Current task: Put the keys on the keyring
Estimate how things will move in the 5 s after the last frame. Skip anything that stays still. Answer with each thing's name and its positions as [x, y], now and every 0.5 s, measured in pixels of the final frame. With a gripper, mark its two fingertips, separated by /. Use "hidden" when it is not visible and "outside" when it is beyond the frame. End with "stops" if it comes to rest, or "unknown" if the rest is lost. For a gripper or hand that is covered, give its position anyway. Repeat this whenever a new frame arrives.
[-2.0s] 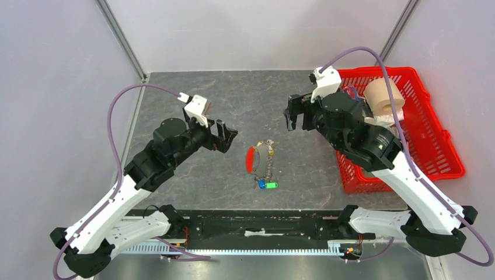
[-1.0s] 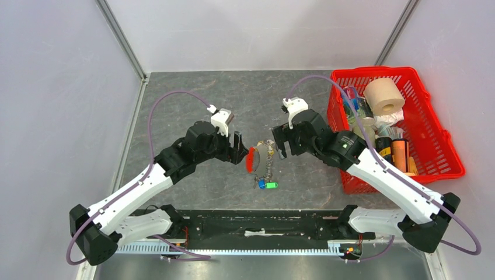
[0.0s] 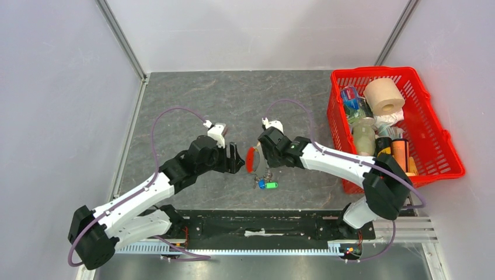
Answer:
metal keyring with red handle: [261, 162] [261, 162] [261, 162] [259, 162] [257, 162] [251, 162] [249, 161] stops
key with green tag: [271, 185] [271, 185] [271, 185] [271, 185] [271, 186] [268, 186] [263, 184] stops
robot's right gripper: [269, 162]/[278, 159] [270, 145]/[276, 144] [271, 156]/[276, 156] [268, 168]/[277, 167] [259, 177]/[268, 176] [241, 171]/[250, 171] [237, 158]/[247, 157] [252, 161]/[258, 160] [254, 163]/[258, 162] [252, 160]/[256, 159] [254, 158]/[256, 157]

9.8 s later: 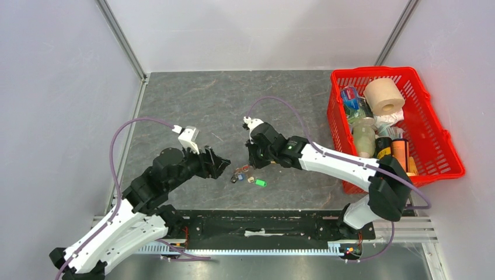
metal keyring with red handle: [246, 170] [247, 173] [240, 188] [236, 190] [233, 193] [231, 194] [229, 195] [229, 194] [226, 196] stops
robot's left gripper: [215, 157]/[229, 160] [215, 160]/[225, 166] [217, 161]/[225, 168] [227, 164]/[230, 173] [230, 166]/[230, 176] [231, 171]/[229, 179] [232, 174]/[229, 180] [230, 177]/[228, 181] [227, 180]/[227, 180] [227, 181]/[227, 181] [224, 183]/[224, 183]
robot's right gripper: [250, 163]/[250, 163] [249, 168]/[249, 168] [245, 180]/[245, 180] [240, 182]/[240, 182] [238, 183]/[238, 183] [238, 183]/[238, 183] [235, 181]/[235, 181] [232, 179]/[232, 179] stops

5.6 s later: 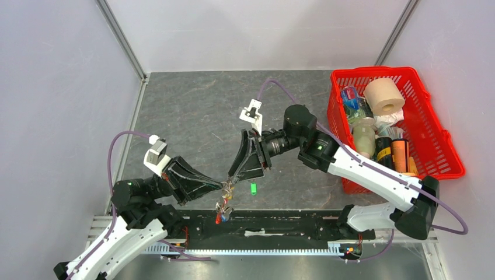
metal keyring with red handle: [226, 200] [222, 198] [220, 200] [219, 203] [217, 204] [217, 205] [216, 205] [216, 206] [216, 207] [218, 210] [221, 210]
key with green tag: [254, 187] [254, 187] [254, 187] [254, 187] [254, 187] [254, 187] [256, 185] [259, 182] [263, 184] [262, 193] [251, 202]
robot's left gripper: [222, 184]/[222, 184] [222, 185]/[222, 185] [219, 187]/[219, 187] [216, 189]/[216, 189] [214, 191]/[214, 191] [214, 191]/[214, 191] [213, 192]/[213, 192] [212, 192]/[212, 192] [212, 194]/[212, 194] [216, 196]/[216, 196] [219, 196]/[219, 196]
robot's right gripper: [231, 179]/[229, 173] [242, 171]/[248, 166] [248, 187]/[256, 183] [247, 185]/[252, 181] [248, 181]/[251, 178] [250, 182]/[252, 180] [252, 181]/[252, 181] [255, 175]/[255, 175] [263, 176]/[263, 176] [263, 187]/[263, 187] [251, 196]/[251, 196]

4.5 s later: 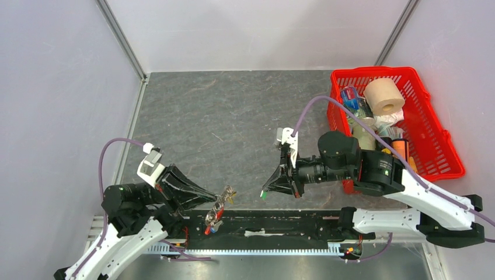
metal keyring with red handle: [218, 210] [221, 210] [225, 205] [226, 205] [222, 204] [221, 200] [221, 195] [221, 190] [221, 190] [221, 191] [219, 193]
key with green tag: [262, 193] [251, 202] [241, 198] [238, 196] [241, 194] [243, 195] [236, 193] [227, 188] [227, 187] stops
robot's left gripper: [216, 196]/[216, 196] [219, 196]/[219, 196] [222, 191]/[222, 191] [222, 192]/[222, 192] [216, 198]/[216, 198] [217, 192]/[217, 192] [217, 185]/[217, 185] [217, 180]/[217, 180] [216, 181]/[216, 181] [215, 182]/[215, 182] [212, 183]/[212, 183]
robot's right gripper: [263, 187]/[263, 187] [250, 196]/[250, 196] [240, 191]/[240, 191] [238, 191]/[238, 191] [241, 191]/[241, 191] [242, 187]/[242, 187] [235, 188]/[235, 188] [225, 182]/[225, 182] [222, 178]/[222, 178] stops

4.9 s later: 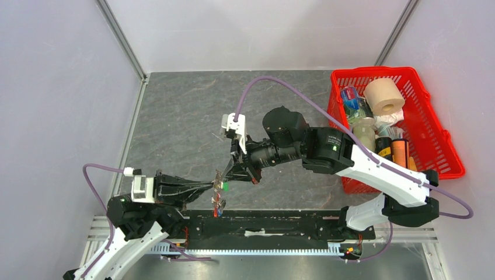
metal keyring with red handle: [220, 193] [214, 195] [210, 198] [207, 198] [207, 198] [206, 199] [204, 201] [208, 205] [216, 210] [225, 215] [229, 216]
key with green tag: [225, 185] [221, 183] [218, 185] [216, 188] [217, 191] [214, 193] [211, 196] [216, 201] [224, 206] [233, 213] [237, 217]
robot's left gripper: [212, 183]/[212, 183] [210, 185]/[210, 185] [204, 188]/[204, 188] [202, 188]/[202, 188] [202, 188]/[202, 188] [201, 187]/[201, 187] [200, 188]/[200, 188] [199, 188]/[199, 188] [195, 179]/[194, 188] [222, 182]/[222, 188] [223, 195]/[222, 202]
robot's right gripper: [222, 176]/[222, 176] [220, 179]/[220, 179] [228, 185]/[228, 175] [222, 187]/[221, 176] [213, 187]/[211, 177] [210, 190]/[208, 182] [208, 191]/[207, 186] [206, 188]/[206, 188] [216, 193]/[216, 193] [229, 205]/[229, 205] [233, 209]/[233, 209]

